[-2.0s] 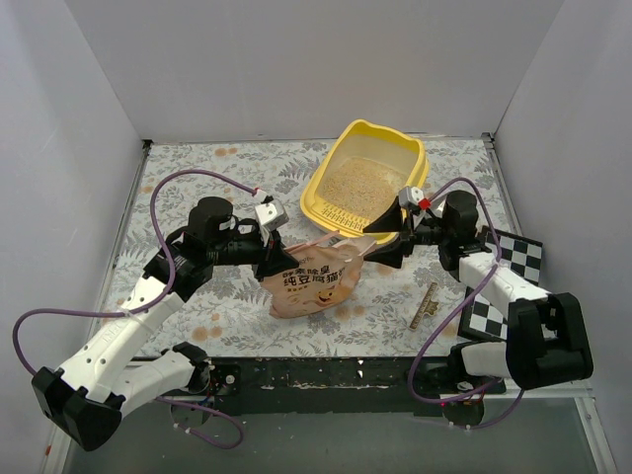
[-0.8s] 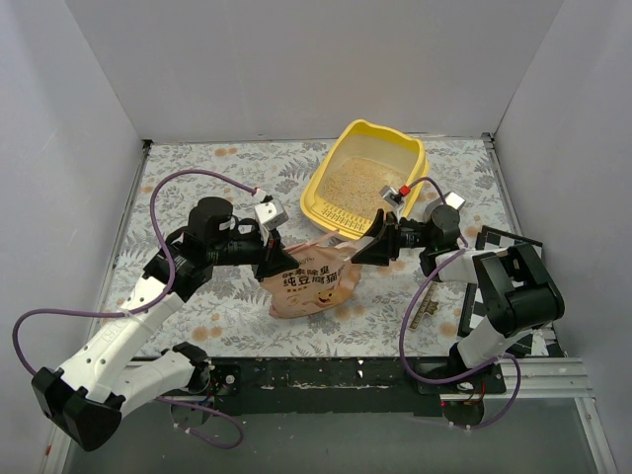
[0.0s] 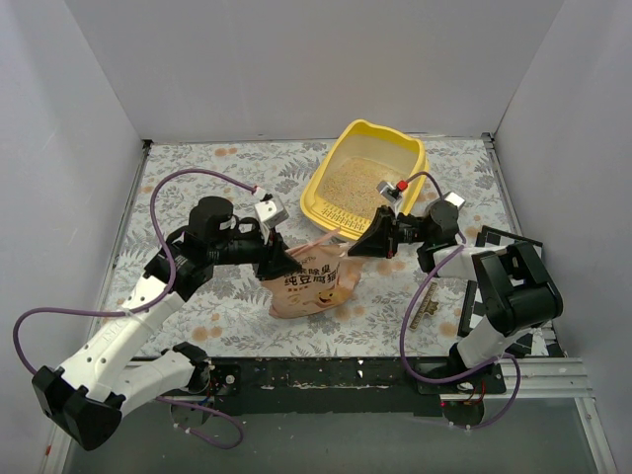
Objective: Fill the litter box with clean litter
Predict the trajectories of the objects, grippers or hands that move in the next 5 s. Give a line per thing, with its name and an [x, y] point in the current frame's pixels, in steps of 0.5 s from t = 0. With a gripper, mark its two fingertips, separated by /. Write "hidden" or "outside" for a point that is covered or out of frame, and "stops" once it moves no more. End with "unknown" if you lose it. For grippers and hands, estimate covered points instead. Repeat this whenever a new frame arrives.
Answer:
peach cat litter bag: [313, 278] [319, 273] [328, 271] [326, 272] [326, 272] [326, 271] [325, 269] [321, 273] [317, 284] [316, 298] [315, 313]
robot's left gripper: [298, 258]/[302, 266] [268, 256]/[291, 281] [283, 250]/[302, 276] [280, 249]/[301, 273] [297, 253]/[314, 276] [307, 250]/[318, 270] [314, 257]/[314, 258] [295, 261]/[296, 262] [295, 278]/[295, 278] [289, 306]/[290, 306] [285, 328]/[286, 327]
robot's right gripper: [348, 250]/[348, 250] [358, 245]/[358, 245] [359, 248]/[359, 248] [359, 247]/[359, 247] [359, 248]/[359, 248] [359, 248]/[359, 248] [360, 247]/[360, 247] [362, 261]/[362, 261] [359, 275]/[359, 275] [359, 296]/[359, 296] [366, 315]/[366, 315]

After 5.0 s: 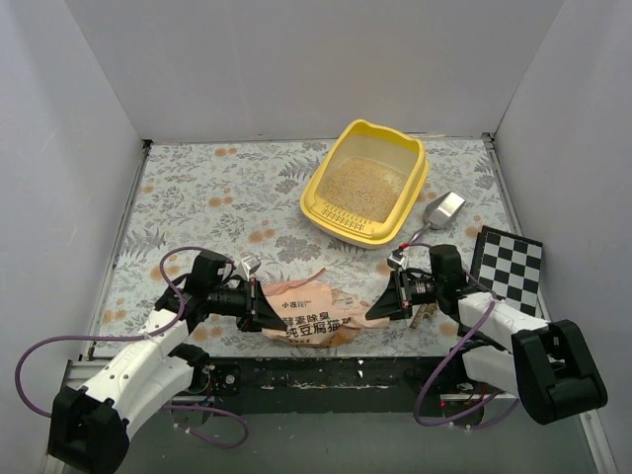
peach cat litter bag: [315, 313] [316, 312] [318, 311] [318, 311] [318, 312] [319, 309] [327, 298] [338, 299] [344, 305] [341, 299] [337, 293]
robot's left gripper: [285, 328]/[286, 327] [286, 325]/[287, 324] [286, 325]/[287, 324] [287, 324]/[287, 324] [287, 324]/[288, 324] [287, 320]/[288, 318] [283, 243]/[293, 252] [309, 267]/[320, 291] [332, 280]/[339, 311] [329, 301]/[332, 312] [322, 278]/[323, 279]
robot's right gripper: [366, 315]/[366, 315] [366, 258]/[373, 258] [320, 301]/[322, 281] [329, 326]/[324, 301] [332, 336]/[327, 311] [328, 323]/[328, 323] [338, 302]/[338, 302] [351, 307]/[351, 307] [350, 309]/[350, 309] [352, 307]/[352, 307] [347, 280]/[347, 280]

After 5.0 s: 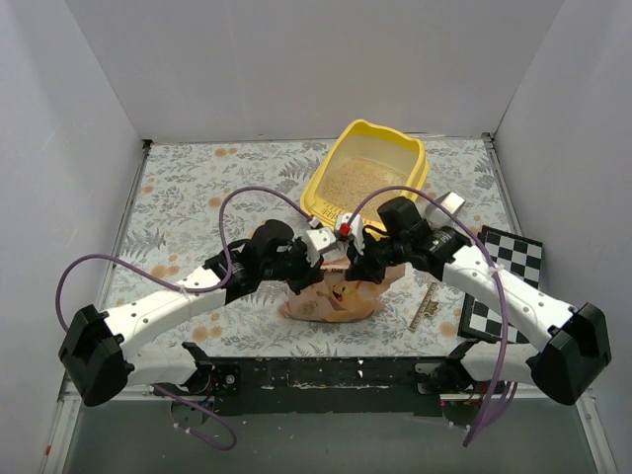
peach cat litter bag: [337, 292] [317, 283] [314, 283] [312, 283] [312, 283] [318, 282] [330, 277] [324, 279] [319, 280] stops
robot's left gripper: [320, 275]/[321, 277] [300, 278]/[301, 279] [299, 277]/[300, 279] [299, 277]/[300, 279] [296, 279]/[297, 280] [299, 271]/[300, 273] [301, 275]/[302, 276] [291, 270]/[293, 271] [286, 273]/[287, 274] stops
robot's right gripper: [345, 278]/[345, 278] [328, 275]/[328, 269] [342, 271]/[346, 244] [347, 275]/[348, 249] [340, 280]/[340, 261] [348, 268]/[348, 268] [357, 282]/[357, 282] [390, 232]/[409, 217] [424, 276]/[438, 280] [427, 296]/[438, 304] [431, 301]/[442, 309]

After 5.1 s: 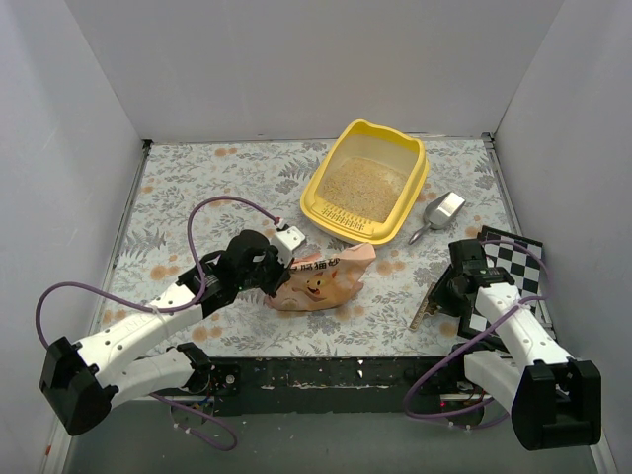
long metal bag clip: [425, 306] [421, 303] [432, 269] [416, 212] [383, 185] [353, 184] [339, 184] stops
robot's left gripper: [289, 275]/[290, 276] [289, 275]/[290, 276] [288, 263]/[295, 270] [326, 209]/[337, 217] [338, 168]/[343, 168] [338, 159]/[341, 158] [335, 159]/[337, 158] [334, 161]/[334, 161] [332, 163]/[332, 163] [332, 161]/[332, 161] [328, 172]/[329, 173]
robot's right gripper: [431, 302]/[441, 309] [429, 298]/[429, 298] [441, 272]/[441, 272] [430, 199]/[430, 199] [392, 181]/[392, 181] [358, 179]/[358, 179] [350, 179]/[350, 179] [344, 181]/[349, 179] [343, 186]/[355, 178] [340, 187]/[346, 181] [344, 188]/[344, 188]

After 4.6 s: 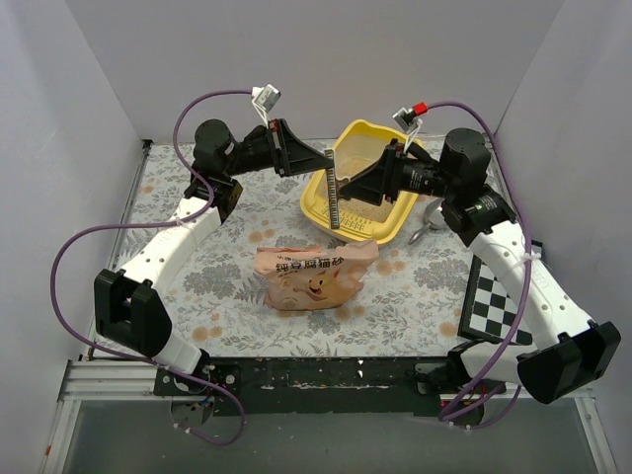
long metal bag clip: [334, 190] [340, 189] [348, 198] [347, 207] [341, 217] [334, 229] [326, 241] [321, 245] [323, 254] [327, 266] [325, 267]
robot's left gripper: [332, 161]/[332, 161] [321, 182]/[325, 185] [291, 235]/[301, 242] [288, 257]/[301, 271] [293, 272]/[294, 273] [292, 271]/[293, 272] [292, 270]/[293, 272] [292, 271]/[293, 272] [291, 271]/[292, 272] [290, 272]/[291, 273] [286, 272]/[287, 273]
robot's right gripper: [339, 188]/[345, 182] [349, 187]/[349, 187] [360, 191]/[360, 191] [356, 204]/[356, 204] [350, 214]/[350, 214] [339, 232]/[339, 232] [330, 235]/[330, 235] [326, 237]/[326, 237] [326, 247]/[326, 247] [330, 261]/[330, 261] [328, 263]/[328, 263]

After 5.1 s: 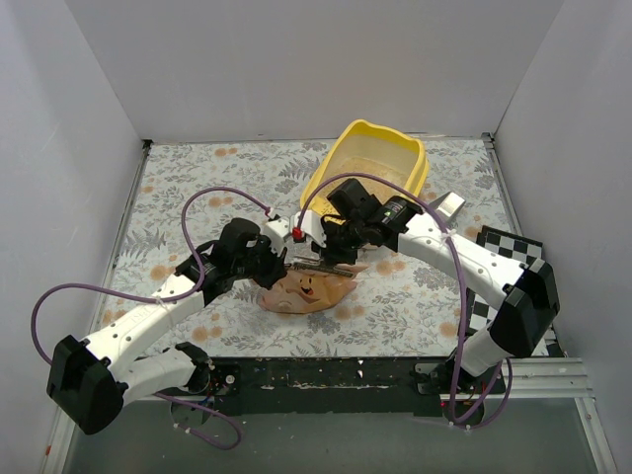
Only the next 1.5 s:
robot's left gripper: [285, 271]/[286, 273] [284, 271]/[285, 272] [284, 261]/[291, 267] [281, 212]/[311, 234]
robot's right gripper: [326, 262]/[326, 262] [328, 275]/[328, 258] [334, 271]/[341, 237] [327, 210]/[356, 184]

